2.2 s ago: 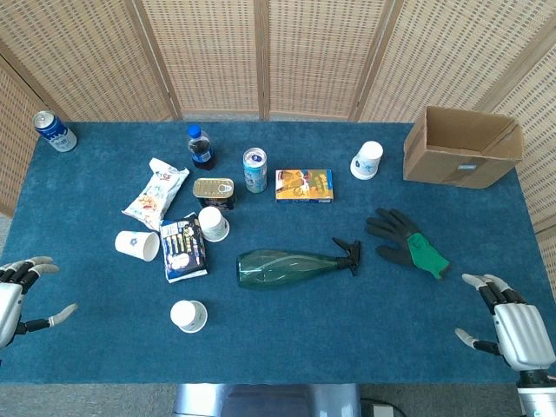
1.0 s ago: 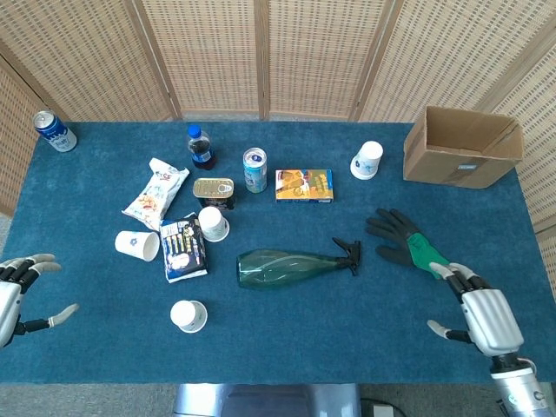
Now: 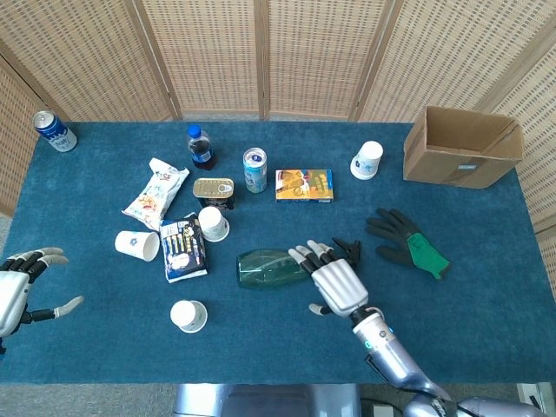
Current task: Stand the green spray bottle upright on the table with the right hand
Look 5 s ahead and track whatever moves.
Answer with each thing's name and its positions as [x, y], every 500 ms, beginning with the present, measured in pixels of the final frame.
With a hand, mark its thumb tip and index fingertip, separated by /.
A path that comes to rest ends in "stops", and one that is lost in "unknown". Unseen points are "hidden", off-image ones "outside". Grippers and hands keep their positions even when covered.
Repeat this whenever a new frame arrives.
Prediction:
green spray bottle: [294, 265] [294, 265] [296, 256] [308, 225] [314, 220] [315, 221] [315, 221] [315, 221] [314, 222] [302, 227] [288, 232]
left robot hand: [83, 298]/[68, 261] [79, 297]/[63, 261] [75, 299]/[60, 264] [76, 301]/[60, 265] [86, 299]/[73, 262] [97, 299]/[85, 260] [100, 301]/[89, 261] [98, 301]/[87, 262] [98, 301]/[87, 262] [99, 303]/[89, 262] [95, 305]/[86, 264]
right robot hand: [310, 307]/[289, 251] [287, 300]/[264, 246] [277, 278]/[258, 226] [295, 233]/[288, 181] [309, 238]/[303, 182] [316, 252]/[315, 197] [324, 254]/[329, 203] [334, 251]/[341, 203] [338, 260]/[345, 215] [317, 282]/[322, 236] [286, 303]/[288, 254]

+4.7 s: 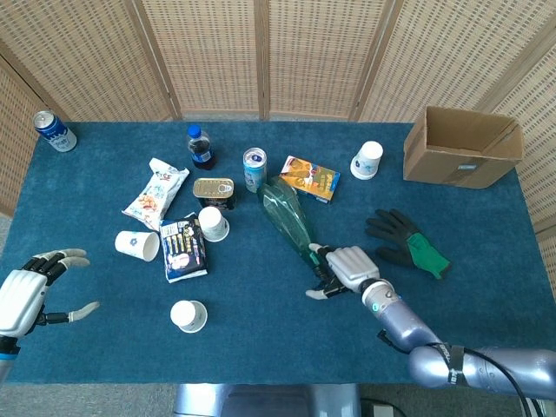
green spray bottle: [295, 230] [282, 233] [282, 235] [282, 224] stops
orange and blue food box: [308, 179] [308, 179] [309, 178] [312, 170] stops
left robot hand: [99, 303]/[89, 262] [93, 307]/[84, 266] [87, 307]/[77, 267] [89, 308]/[80, 267] [91, 306]/[81, 265] [90, 306]/[81, 265] [87, 306]/[76, 262] [84, 309]/[70, 261] stops
right robot hand: [307, 293]/[310, 246] [273, 309]/[273, 260] [252, 285]/[257, 239] [250, 281]/[257, 235] [277, 291]/[255, 240] [286, 288]/[250, 245] [279, 282]/[235, 247] [264, 275]/[220, 247] [256, 269]/[215, 246] [259, 266]/[221, 247] [265, 262]/[231, 246]

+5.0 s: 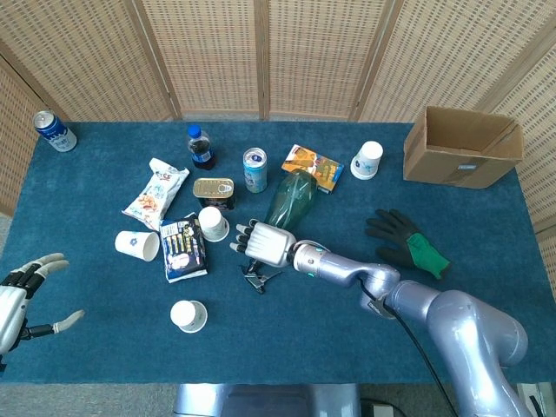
green spray bottle: [281, 223] [291, 229] [297, 234] [300, 232] [312, 224] [308, 215] [329, 213] [340, 213] [337, 212] [334, 210] [332, 208]
left robot hand: [83, 312]/[69, 263] [82, 312]/[66, 263] [82, 312]/[67, 262] [85, 310]/[70, 258] [90, 307]/[76, 255] [93, 306]/[80, 253] [95, 307]/[82, 253] stops
right robot hand: [265, 262]/[231, 246] [270, 266]/[244, 250] [273, 267]/[251, 248] [276, 252]/[262, 228] [294, 222]/[293, 198] [325, 208]/[319, 189] [338, 210]/[335, 190] [344, 213]/[341, 190] [339, 214]/[336, 187] [332, 214]/[333, 183] [330, 212]/[331, 178]

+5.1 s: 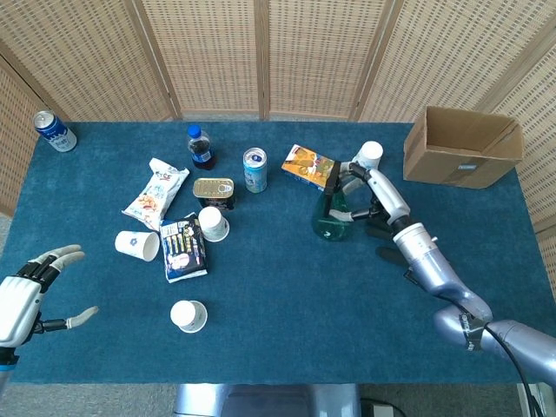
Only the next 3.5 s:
left robot hand: [97, 308]/[83, 255] [99, 309]/[86, 255] [101, 310]/[88, 255] [103, 310]/[91, 255] [106, 309]/[94, 254] [93, 304]/[78, 254] [74, 310]/[57, 267] [62, 314]/[43, 273]
right robot hand: [330, 212]/[330, 176] [333, 211]/[332, 167] [336, 210]/[337, 164] [349, 212]/[352, 162] [378, 218]/[383, 169] [434, 225]/[438, 192] [477, 246]/[482, 218] [494, 268]/[499, 236]

